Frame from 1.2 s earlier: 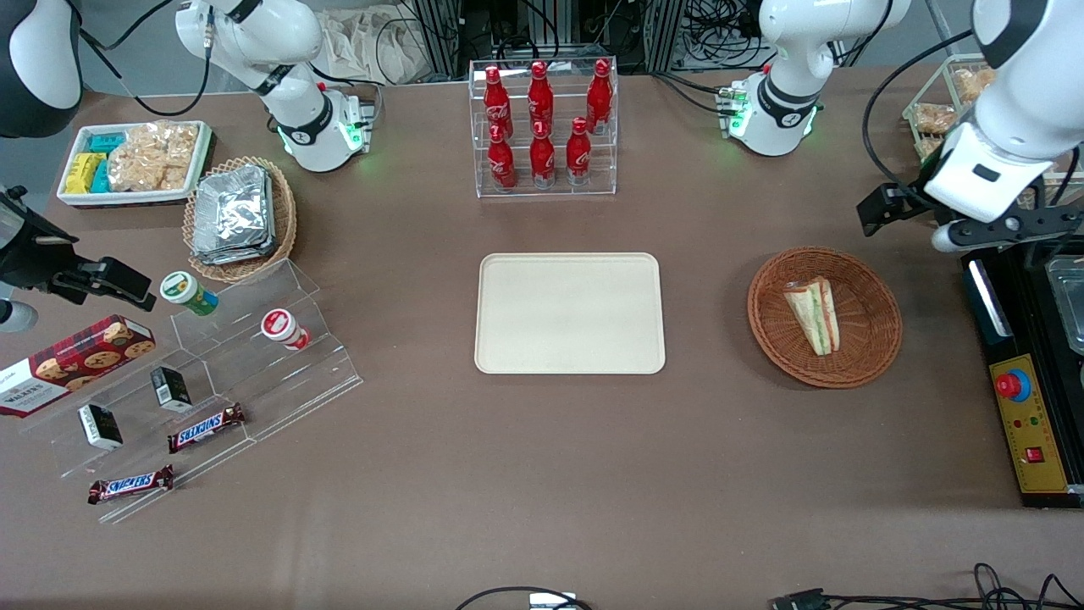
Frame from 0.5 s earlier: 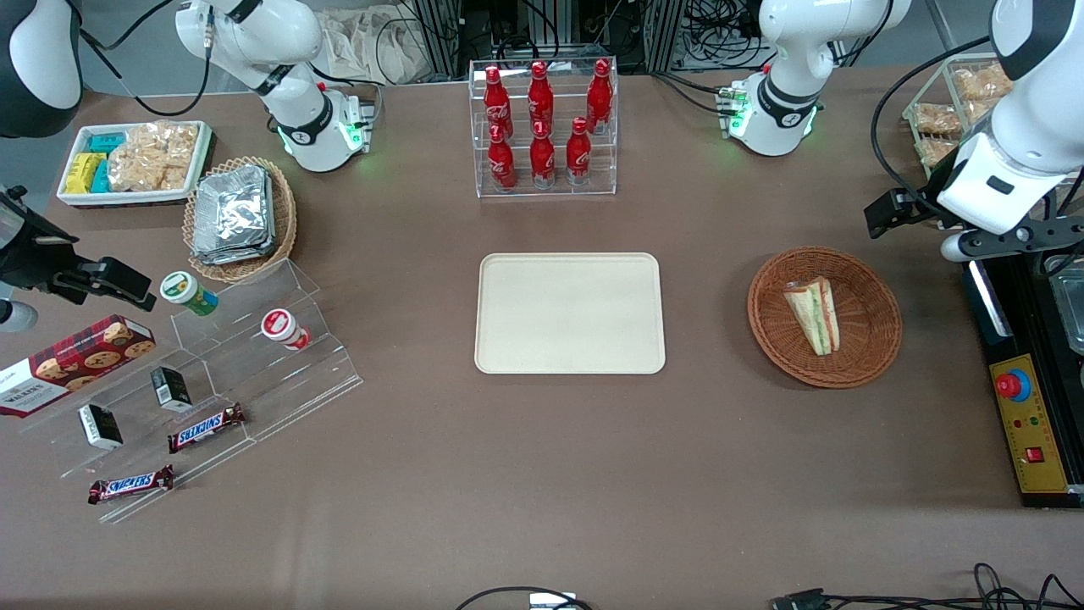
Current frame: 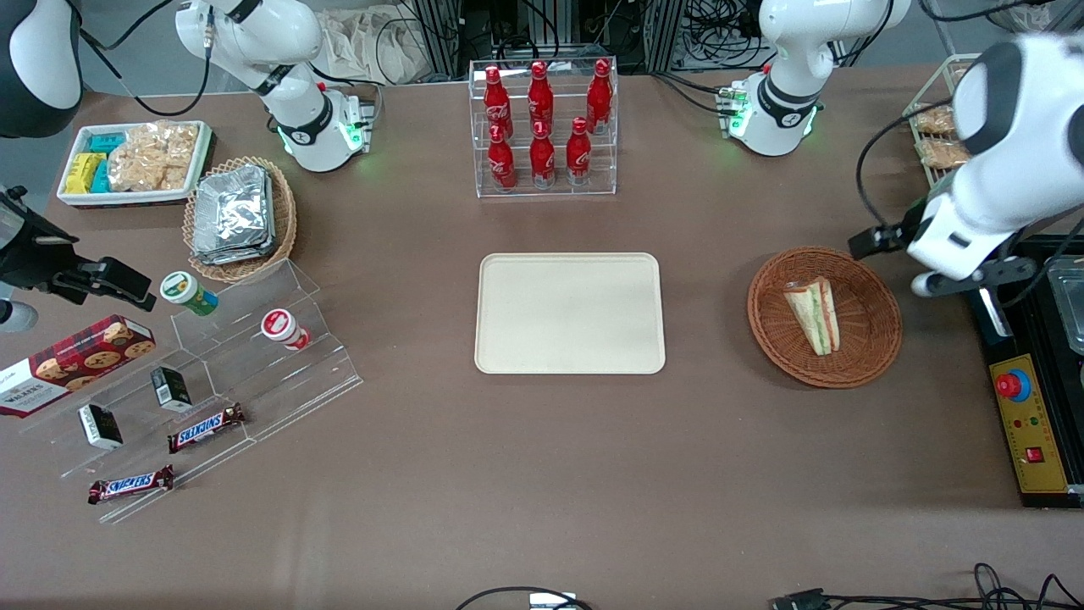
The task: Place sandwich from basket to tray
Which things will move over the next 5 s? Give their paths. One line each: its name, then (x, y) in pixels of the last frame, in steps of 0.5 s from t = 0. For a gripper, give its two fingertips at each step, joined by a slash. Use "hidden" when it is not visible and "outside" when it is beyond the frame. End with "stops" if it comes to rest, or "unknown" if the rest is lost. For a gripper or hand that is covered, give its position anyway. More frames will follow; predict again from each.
wrapped triangular sandwich: (815, 315) (815, 315) (815, 315) (815, 315) (824, 303) (890, 236) (812, 233) (708, 242) (648, 265) (645, 306) (640, 322)
gripper: (856, 254)/(914, 242) (818, 292)/(864, 275) (796, 306)/(836, 291) (793, 308)/(822, 296) (809, 294)/(823, 288) (881, 211)/(893, 207) (830, 201)/(843, 199) (651, 202)/(663, 199) (640, 245)/(651, 244) (642, 283)/(652, 283) (636, 304)/(645, 304)

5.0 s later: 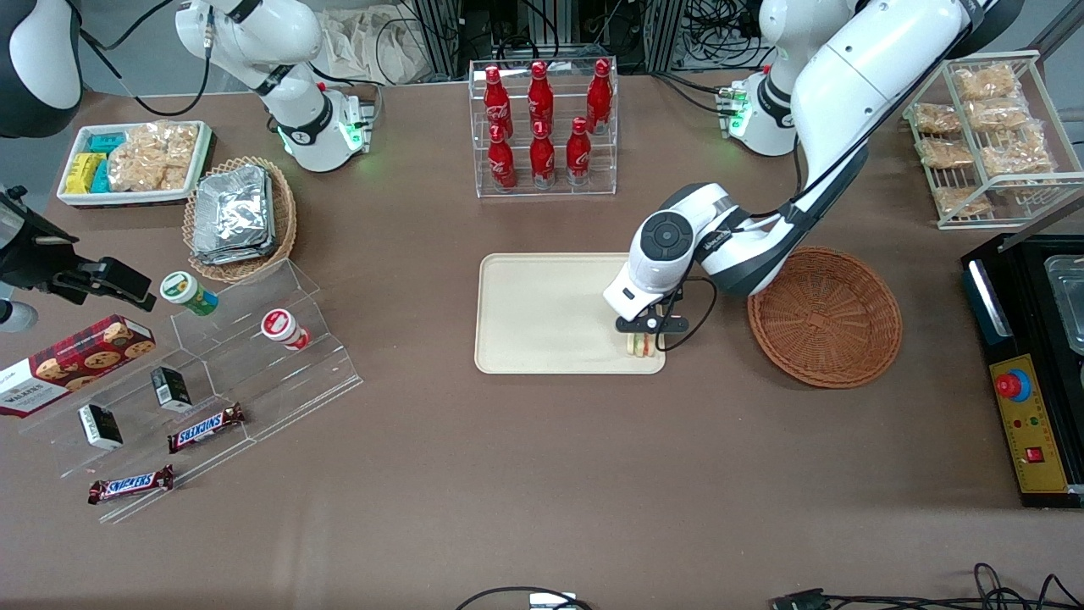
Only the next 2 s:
gripper: (636, 304)/(645, 304) (630, 305)/(647, 304) (636, 310)/(682, 303) (720, 277)/(780, 271) (895, 242)/(961, 229)

